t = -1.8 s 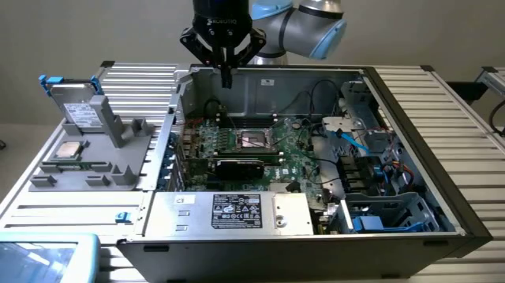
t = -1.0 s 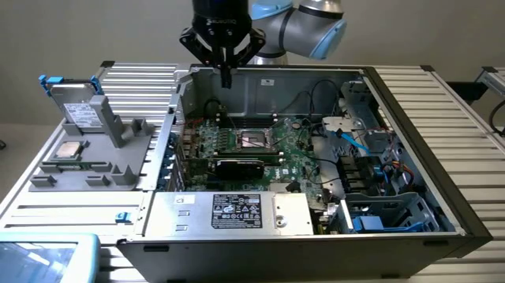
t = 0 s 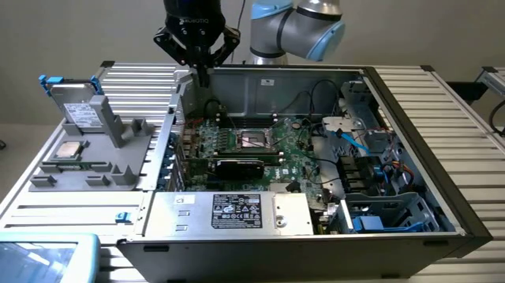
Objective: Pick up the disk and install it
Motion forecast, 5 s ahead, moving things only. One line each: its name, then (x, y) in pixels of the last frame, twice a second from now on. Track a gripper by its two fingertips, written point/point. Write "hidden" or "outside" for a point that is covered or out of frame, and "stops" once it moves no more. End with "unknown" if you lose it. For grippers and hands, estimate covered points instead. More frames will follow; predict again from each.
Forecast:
gripper: (199, 86)/(199, 86) (188, 85)/(188, 85) (179, 86)/(178, 86) (178, 86)/(178, 86) (173, 83)/(173, 83) (163, 81)/(163, 81) (151, 80)/(150, 80) (138, 78)/(137, 78) (126, 77)/(125, 77) (113, 75)/(113, 75) (103, 73)/(102, 73)

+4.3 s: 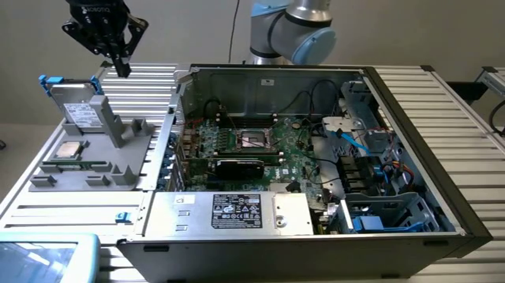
gripper: (118, 76)/(118, 76) (107, 74)/(106, 74) (97, 71)/(96, 71) (88, 69)/(87, 69) (79, 66)/(79, 66) (71, 64)/(71, 64) (63, 61)/(63, 61) (55, 59)/(54, 59) (47, 57)/(47, 57) (40, 57)/(40, 57) (39, 61)/(39, 61)

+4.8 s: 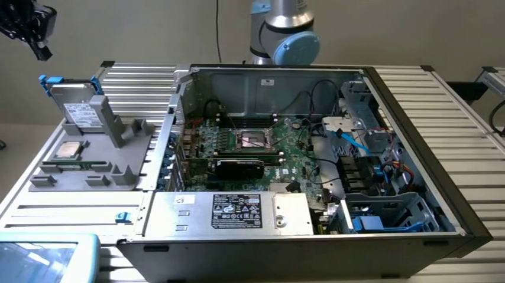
gripper: (38, 60)/(38, 60) (40, 64)/(39, 64) (40, 65)/(39, 65) (40, 65)/(39, 64) (40, 65)/(39, 65) (41, 67)/(41, 67) (43, 71)/(43, 71) stops

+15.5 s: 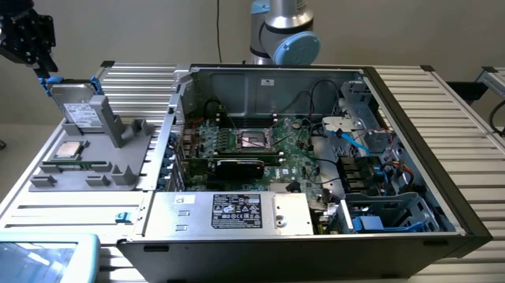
gripper: (38, 78)/(45, 73) (37, 79)/(46, 71) (37, 79)/(46, 71) (38, 79)/(47, 71) (39, 79)/(48, 72) (39, 80)/(48, 72) (38, 80)/(48, 71) (38, 82)/(50, 72) (41, 85)/(52, 75) stops

